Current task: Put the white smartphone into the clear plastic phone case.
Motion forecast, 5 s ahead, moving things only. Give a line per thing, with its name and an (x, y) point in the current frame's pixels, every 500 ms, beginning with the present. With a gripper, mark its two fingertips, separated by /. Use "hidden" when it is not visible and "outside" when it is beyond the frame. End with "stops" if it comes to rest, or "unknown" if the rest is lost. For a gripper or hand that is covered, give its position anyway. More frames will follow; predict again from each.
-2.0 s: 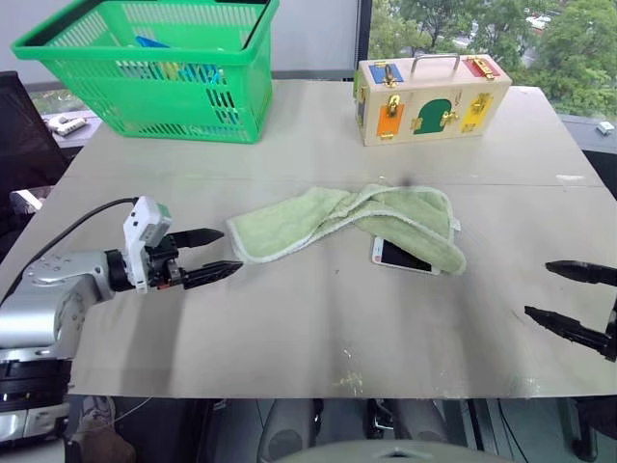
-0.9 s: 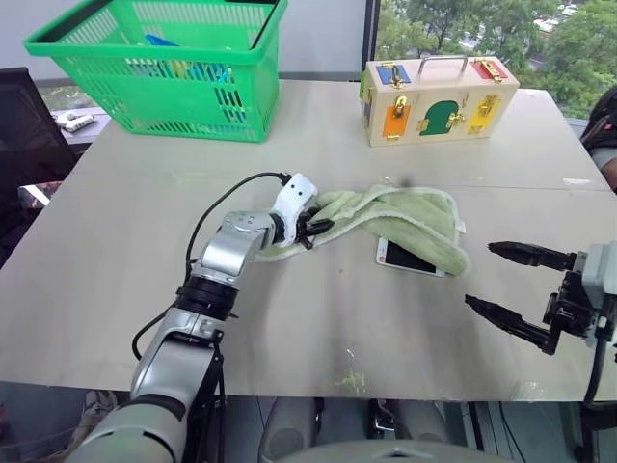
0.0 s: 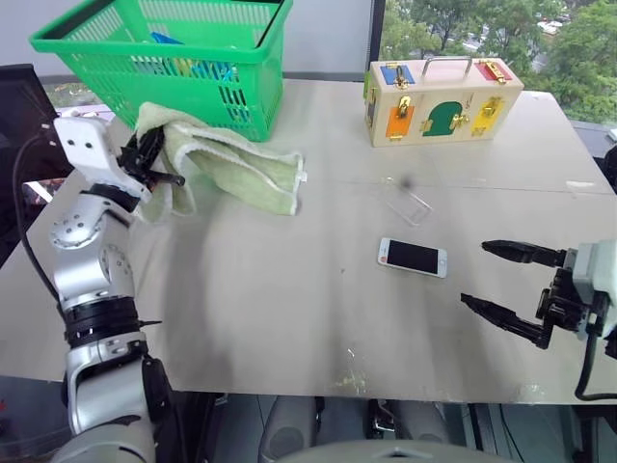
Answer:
light green towel: (214, 167) (231, 191) (227, 194) (224, 196) (224, 196) (219, 196) (214, 197) stops
white smartphone: (412, 257) (409, 257) (409, 257) (409, 257) (409, 257) (407, 256) (402, 254) stops
clear plastic phone case: (405, 201) (402, 201) (402, 201) (402, 201) (402, 201) (399, 201) (393, 199) (389, 199) (387, 197) (335, 207) (322, 236)
left gripper: (163, 126)/(164, 132) (239, 179)/(245, 182) (276, 186)/(292, 203) (327, 194)/(346, 221) (384, 189)/(396, 222) (378, 192)/(392, 224) (346, 199)/(363, 232) (315, 211)/(333, 247) (298, 222)/(318, 256) (276, 213)/(302, 239) (281, 225)/(300, 254)
right gripper: (481, 245)/(460, 296) (471, 251)/(451, 302) (464, 249)/(443, 298) (467, 253)/(443, 298) (501, 253)/(464, 287) (485, 248)/(446, 283) (438, 223)/(412, 252) (398, 196)/(387, 215) (388, 207)/(383, 213) (345, 225)/(344, 230) (350, 244)/(347, 259)

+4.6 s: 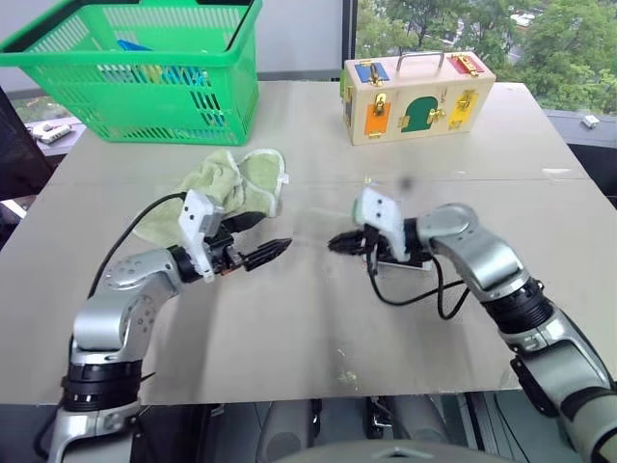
light green towel: (210, 197) (213, 196) (216, 195) (218, 195) (218, 195) (218, 195) (218, 195) (218, 195) (224, 195) stops
white smartphone: (397, 253) (400, 253) (403, 253) (405, 254) (405, 254) (405, 254) (405, 254) (406, 256) (432, 275) (434, 278) (441, 277)
clear plastic phone case: (322, 228) (322, 238) (323, 248) (324, 257) (326, 261) (327, 265) (333, 271) (333, 271) (335, 271) (341, 271) (366, 270)
left gripper: (267, 214)/(292, 239) (284, 228)/(302, 258) (301, 242)/(311, 276) (318, 254)/(321, 284) (325, 266)/(327, 284) (332, 279)/(332, 285) (336, 270)/(340, 289) (302, 258)/(311, 294) (307, 275)/(312, 310) (340, 285)/(339, 288) (364, 280)/(363, 288)
right gripper: (329, 243)/(329, 248) (356, 244)/(352, 262) (383, 244)/(375, 276) (410, 250)/(399, 292) (409, 244)/(400, 283) (408, 238)/(401, 273) (409, 237)/(403, 272) (410, 243)/(405, 273) (438, 262)/(432, 293) (455, 278)/(454, 283) (451, 263)/(442, 289)

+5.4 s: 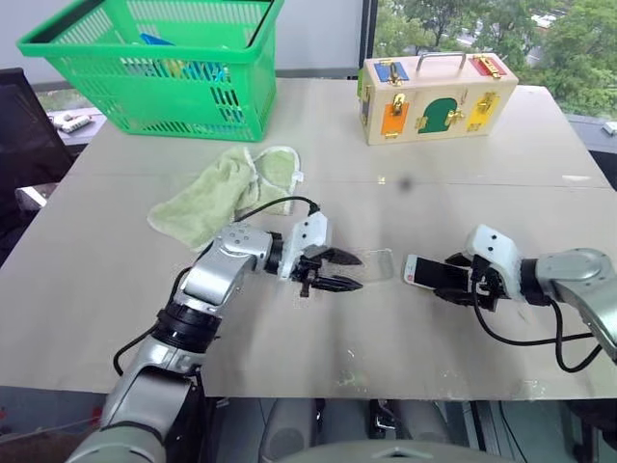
light green towel: (225, 195) (217, 198) (217, 198) (213, 200) stops
white smartphone: (441, 276) (435, 274) (429, 275) (416, 258) (378, 259) (373, 264) (366, 265) (364, 265) (362, 265) (359, 266) (353, 267)
left gripper: (362, 263)/(363, 286) (356, 282)/(362, 328) (338, 285)/(348, 328) (326, 297)/(340, 338) (292, 267)/(306, 300) (282, 271)/(296, 304) (284, 269)/(299, 302) (286, 269)/(301, 301) (286, 268)/(302, 301) (295, 268)/(305, 292) (304, 270)/(308, 282)
right gripper: (444, 260)/(434, 292) (443, 258)/(433, 294) (434, 262)/(428, 292) (422, 246)/(415, 276) (380, 243)/(378, 276) (374, 248)/(378, 282) (369, 250)/(373, 281) (363, 247)/(366, 282) (359, 243)/(361, 283) (361, 237)/(363, 269) (373, 248)/(374, 265)

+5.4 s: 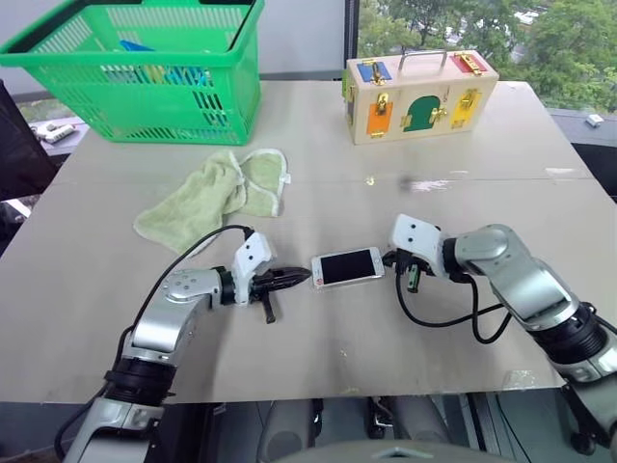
left gripper: (311, 271)/(311, 275) (313, 269)/(313, 273) (317, 267)/(317, 271) (321, 264)/(321, 268) (308, 263)/(308, 266) (310, 272)/(310, 275) (319, 264)/(319, 268) (336, 266)/(336, 270) (339, 267)/(339, 271) (345, 274)/(344, 278) (342, 274)/(342, 278)
right gripper: (383, 258)/(383, 261) (380, 258)/(380, 262) (377, 259)/(377, 263) (374, 259)/(374, 263) (391, 259)/(391, 263) (386, 267)/(386, 271) (391, 262)/(391, 266) (377, 258)/(377, 262) (373, 259)/(373, 263) (369, 261)/(369, 265) (376, 269)/(376, 273)

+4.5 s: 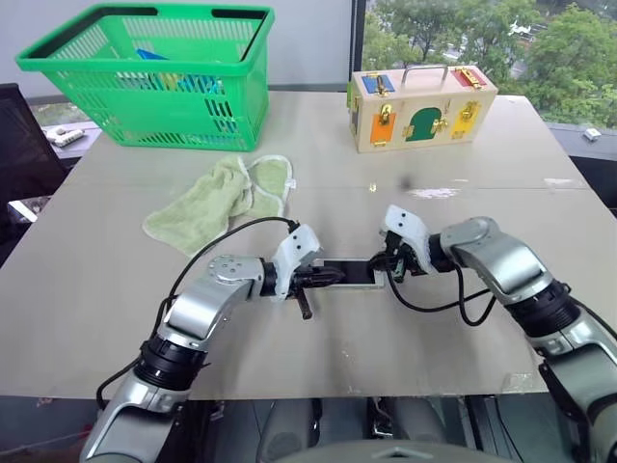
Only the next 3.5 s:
light green towel: (219, 204) (219, 206) (218, 213) (209, 220) (197, 222) (195, 217) (196, 212) (199, 207)
white smartphone: (348, 273) (348, 275) (346, 280) (338, 285) (330, 288) (331, 286) (335, 282) (336, 280)
clear plastic phone case: (348, 274) (348, 276) (346, 281) (338, 286) (330, 289) (331, 286) (335, 283) (336, 281)
left gripper: (345, 274)/(344, 278) (342, 274)/(342, 278) (346, 279)/(345, 283) (349, 286)/(348, 290) (325, 276)/(325, 280) (301, 250)/(310, 254) (279, 222)/(299, 226) (269, 208)/(295, 216)
right gripper: (369, 261)/(369, 265) (376, 269)/(376, 273) (374, 274)/(375, 278) (365, 278)/(366, 282) (356, 282)/(356, 286) (362, 261)/(353, 275) (372, 235)/(353, 261) (373, 223)/(352, 252)

